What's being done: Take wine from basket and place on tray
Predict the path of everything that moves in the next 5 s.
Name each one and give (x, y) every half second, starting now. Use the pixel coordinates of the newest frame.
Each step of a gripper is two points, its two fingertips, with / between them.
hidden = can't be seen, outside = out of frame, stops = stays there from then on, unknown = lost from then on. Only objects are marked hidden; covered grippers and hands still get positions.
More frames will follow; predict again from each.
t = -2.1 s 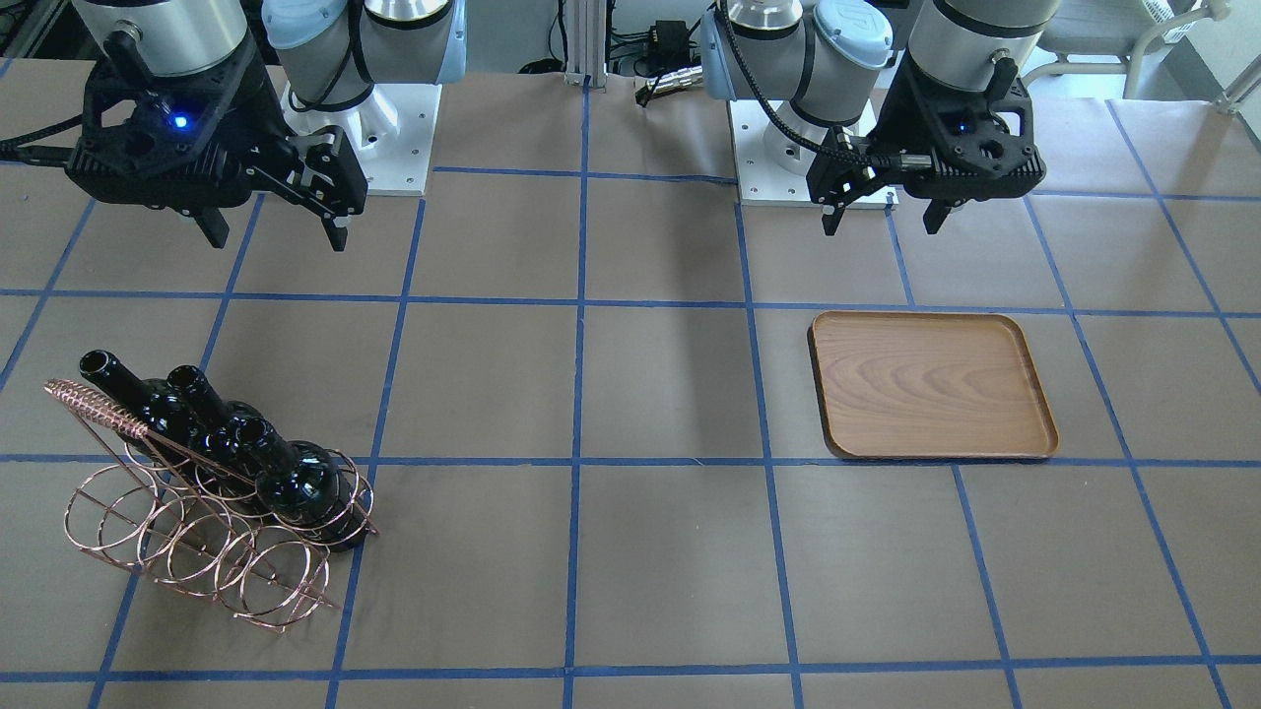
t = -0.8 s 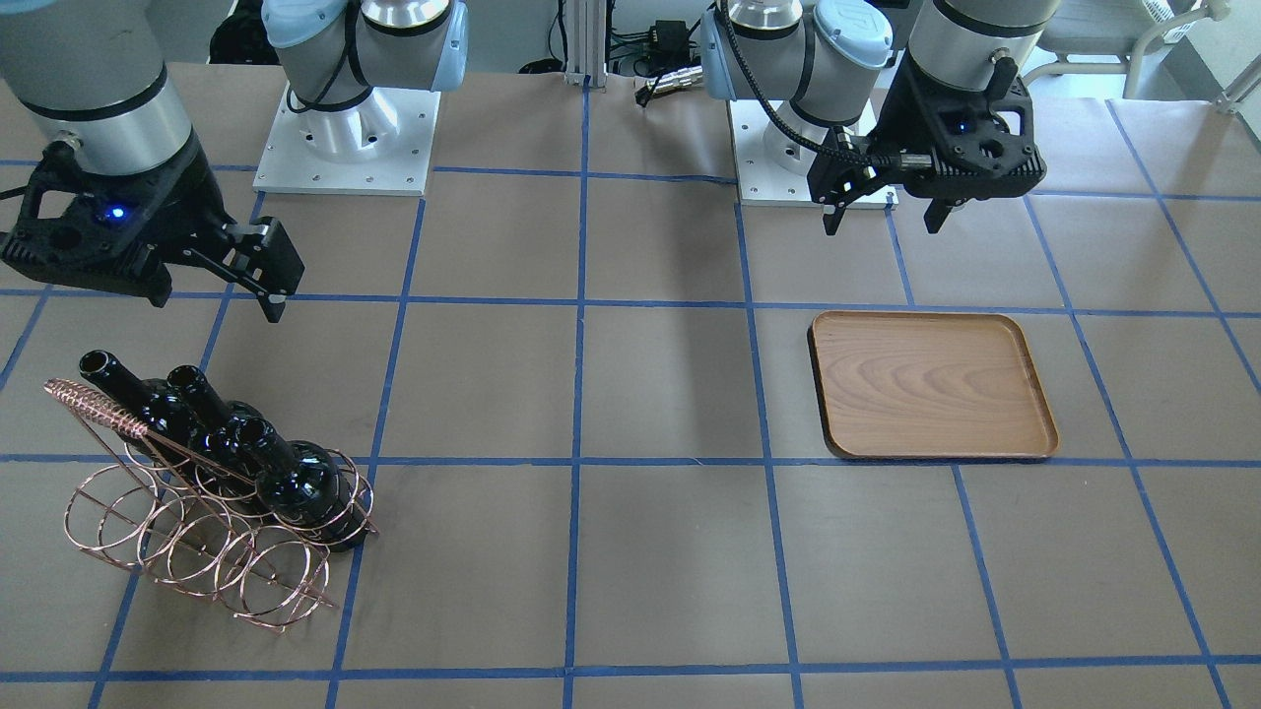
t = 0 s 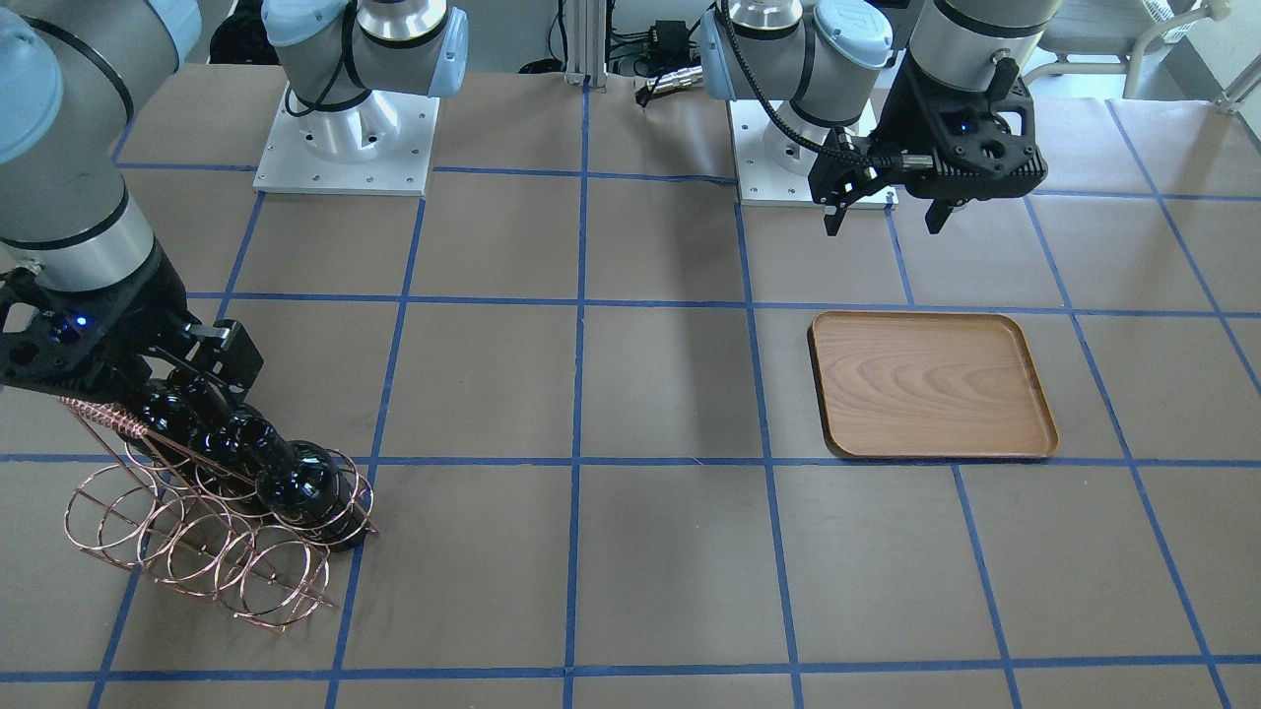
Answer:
dark wine bottle: (234, 435) (234, 435) (234, 435) (234, 435) (218, 418) (200, 399) (220, 375) (297, 344) (374, 313) (473, 319) (559, 328)
robot's left gripper: (925, 229)/(833, 232) (925, 229)/(832, 232) (924, 229)/(832, 232) (922, 230)/(830, 232) (922, 231)/(830, 232) (925, 233)/(832, 233) (926, 232)/(833, 233) (928, 232)/(835, 233) (937, 233)/(844, 236) (977, 235)/(886, 242) (1017, 236)/(929, 249)
robot's right gripper: (233, 393)/(142, 375) (233, 418)/(152, 403) (234, 413)/(161, 401) (232, 406)/(173, 397) (221, 404)/(187, 399) (195, 375)/(159, 369) (149, 284)/(107, 278) (190, 235)/(149, 228) (345, 229)/(308, 220) (491, 245)/(458, 235) (572, 268)/(542, 258)

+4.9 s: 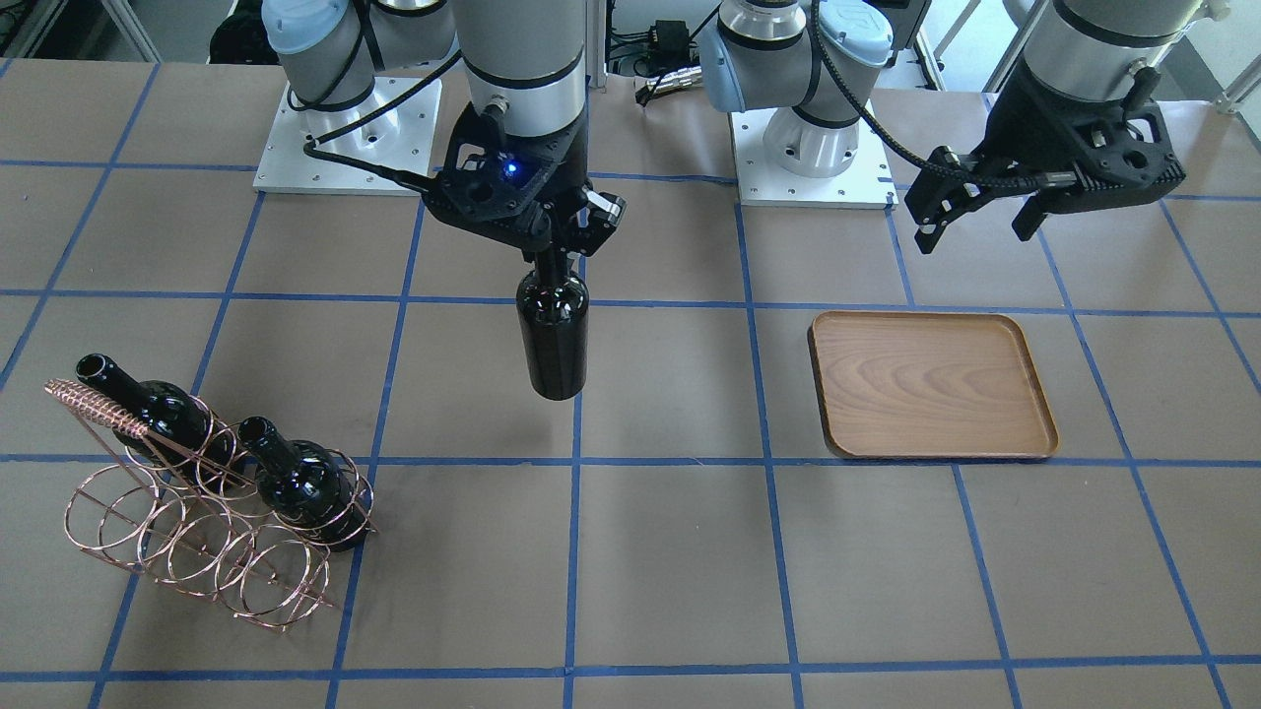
dark wine bottle: (554, 327) (577, 333) (598, 338) (615, 343) (624, 347) stops
robot's left gripper: (1011, 235)/(922, 248) (1022, 235)/(934, 250) (1023, 235)/(935, 250) (1021, 236)/(935, 250) (1019, 237)/(933, 251) (1017, 237)/(931, 252) (1015, 239)/(929, 253) (1007, 250)/(922, 263) (952, 255)/(861, 261) (844, 251)/(750, 244) (750, 256)/(660, 240)
robot's right gripper: (558, 264)/(528, 254) (599, 279)/(571, 269) (609, 284)/(581, 273) (627, 289)/(599, 278) (644, 296)/(617, 285) (645, 300)/(618, 289) (655, 304)/(608, 284) (631, 311)/(573, 291) (476, 311)/(407, 297) (345, 276)/(266, 264) (334, 256)/(255, 242)

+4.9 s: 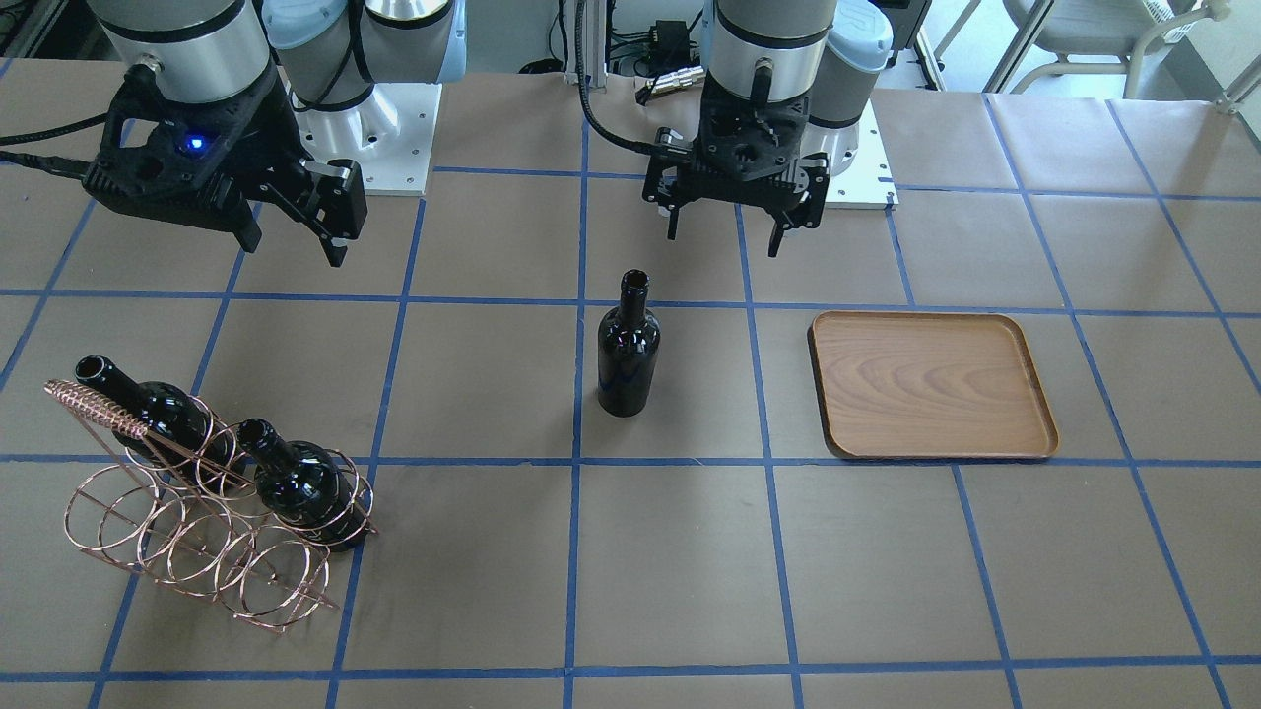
dark wine bottle: (627, 354) (627, 354) (627, 354) (627, 354) (628, 354) (642, 354) (656, 353) (671, 353) (816, 354) (926, 354) (963, 353)
robot's left gripper: (766, 252)/(675, 238) (701, 291)/(615, 270) (682, 322)/(604, 301) (673, 323)/(606, 304) (665, 317)/(609, 301) (659, 315)/(612, 301) (651, 302)/(624, 294) (706, 298)/(676, 291) (885, 308)/(852, 303) (987, 301)/(957, 296) (1026, 301)/(997, 298)
robot's right gripper: (334, 256)/(255, 242) (328, 258)/(249, 243) (318, 260)/(252, 249) (333, 262)/(230, 242) stops

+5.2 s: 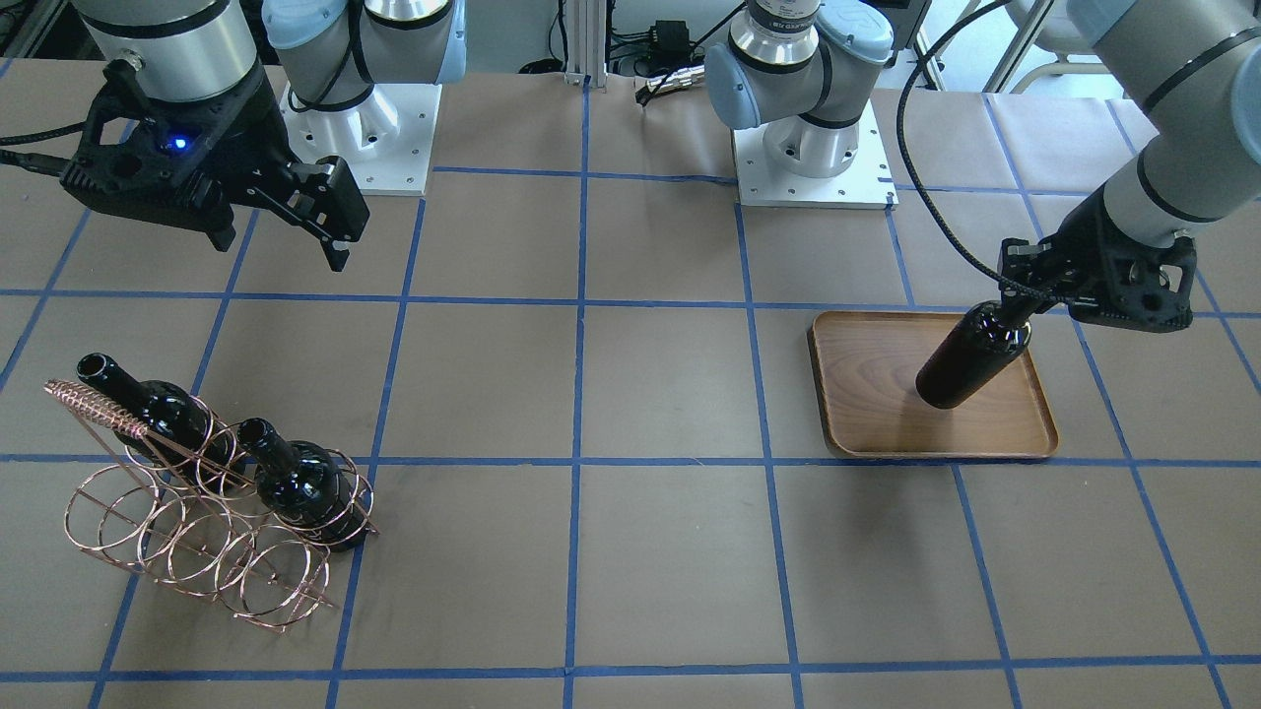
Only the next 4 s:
robot's left gripper: (1032, 304)/(1004, 301) (1030, 310)/(1002, 307) (1037, 312)/(993, 306) (1077, 293)/(991, 293) (990, 285)/(895, 285) (903, 270)/(808, 261) (885, 257)/(789, 244) (882, 257)/(787, 245) (900, 246)/(805, 239)

